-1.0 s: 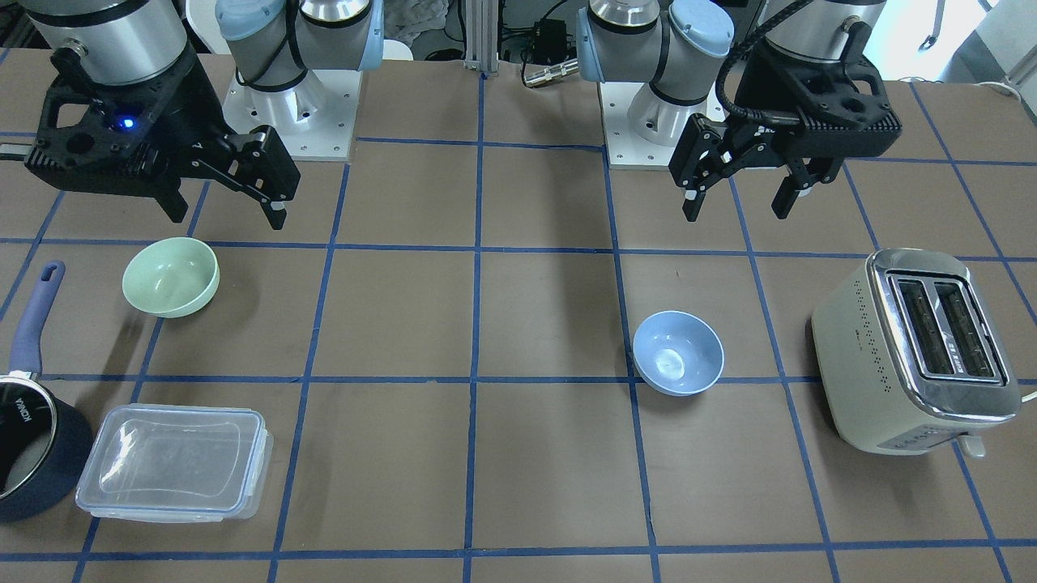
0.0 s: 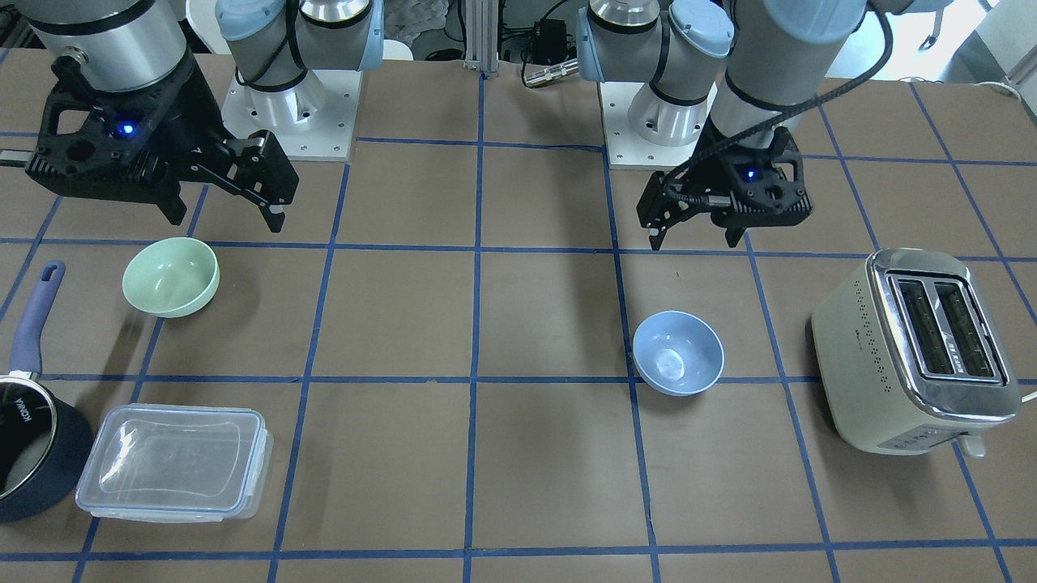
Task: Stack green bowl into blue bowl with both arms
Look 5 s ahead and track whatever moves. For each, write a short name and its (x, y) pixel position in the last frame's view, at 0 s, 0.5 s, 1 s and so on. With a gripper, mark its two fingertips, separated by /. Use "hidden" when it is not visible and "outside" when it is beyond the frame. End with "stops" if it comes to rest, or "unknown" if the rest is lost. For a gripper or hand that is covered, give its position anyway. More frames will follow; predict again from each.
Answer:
green bowl: (170, 277) (170, 277) (170, 277) (170, 277) (171, 278) (173, 281) (184, 284) (275, 287) (366, 291) (455, 295) (463, 305)
blue bowl: (677, 353) (677, 353) (663, 353) (646, 353) (609, 349) (535, 338) (469, 329) stops
robot's left gripper: (725, 243)/(655, 246) (674, 318)/(615, 323) (642, 340)/(598, 344) (617, 354)/(613, 354) (556, 349)/(553, 349) (457, 319)/(454, 319) (462, 334)/(436, 336) (580, 326)/(506, 326) (732, 239)/(651, 234) (756, 225)/(677, 222) (758, 220)/(678, 217)
robot's right gripper: (276, 226)/(187, 219) (216, 256)/(133, 253) (154, 282)/(84, 285) (151, 287)/(91, 290) (156, 284)/(110, 288) (142, 285)/(129, 287) (134, 290)/(132, 290) (166, 308)/(164, 308) (315, 301)/(313, 301) (409, 294)/(407, 294) (428, 312)/(426, 313)

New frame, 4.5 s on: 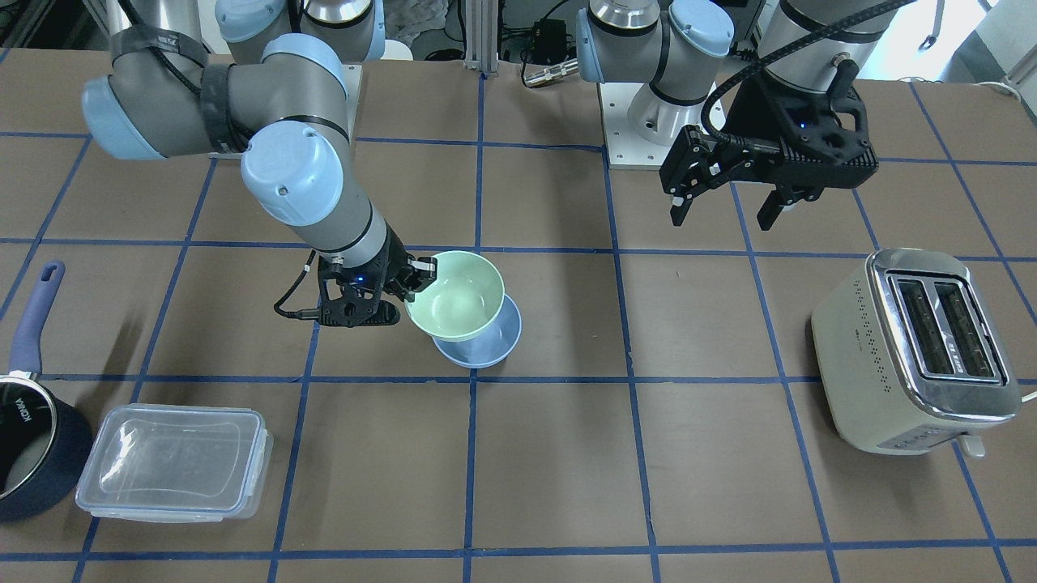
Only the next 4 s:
green bowl: (455, 295) (463, 305) (471, 315) stops
robot's right gripper: (409, 294)/(406, 294) (428, 312)/(425, 312) (434, 317)/(424, 318) (421, 307)/(368, 309) (323, 258)/(242, 251) (295, 220)/(202, 220) (295, 228)/(199, 229) stops

